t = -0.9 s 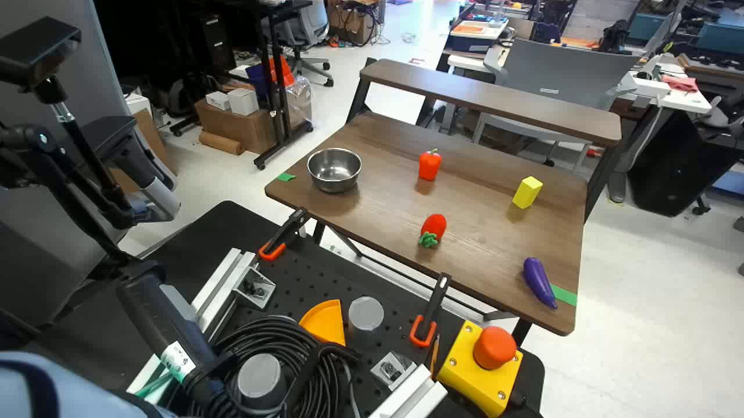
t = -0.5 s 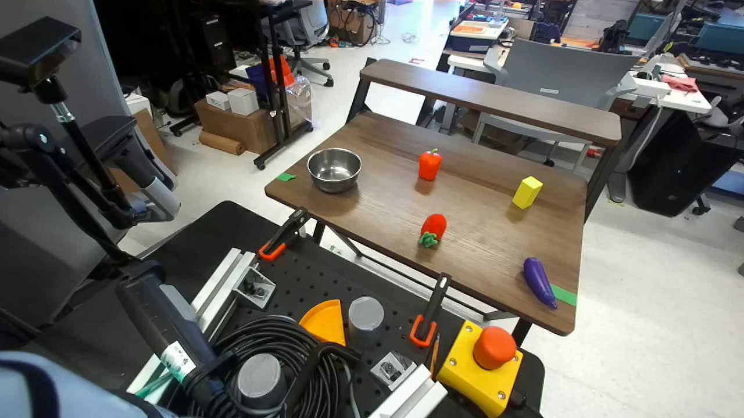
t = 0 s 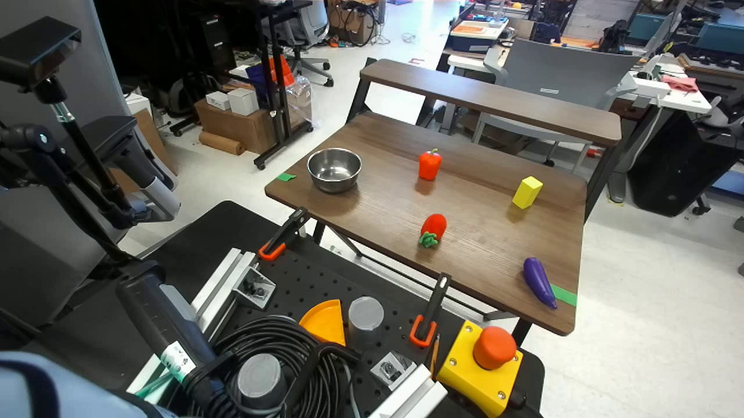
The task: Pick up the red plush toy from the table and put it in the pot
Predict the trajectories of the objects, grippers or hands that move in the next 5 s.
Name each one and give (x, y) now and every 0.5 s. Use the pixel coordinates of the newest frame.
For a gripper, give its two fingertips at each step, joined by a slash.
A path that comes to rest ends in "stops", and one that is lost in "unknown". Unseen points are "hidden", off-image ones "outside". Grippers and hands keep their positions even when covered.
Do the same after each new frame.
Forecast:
red plush strawberry: (432, 230) (432, 230) (432, 230) (432, 230) (432, 230) (432, 230) (432, 230) (400, 199) (367, 168) (337, 141) (337, 165)
gripper: outside (442, 42)/(377, 29) (478, 126)/(423, 100) (486, 189)/(441, 159) (478, 227)/(438, 200) (462, 229)/(425, 207) (444, 238)/(418, 224) (428, 206)/(421, 203) (375, 139)/(370, 137) (338, 148)/(333, 146) (340, 173)/(335, 172)

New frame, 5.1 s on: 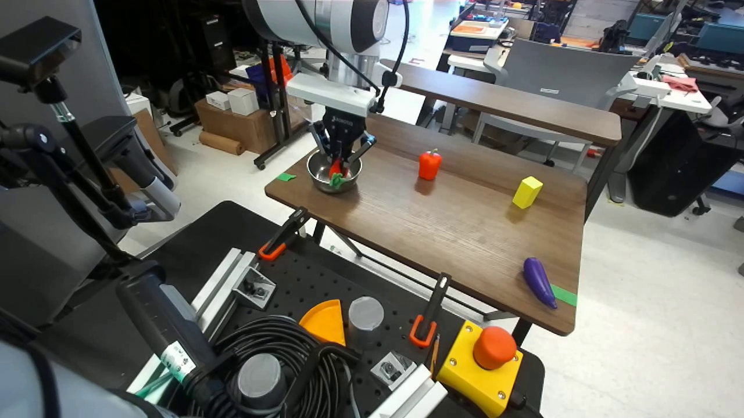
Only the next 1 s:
gripper: (340, 176)/(335, 174) (342, 180)/(322, 174) (348, 172)/(311, 160)

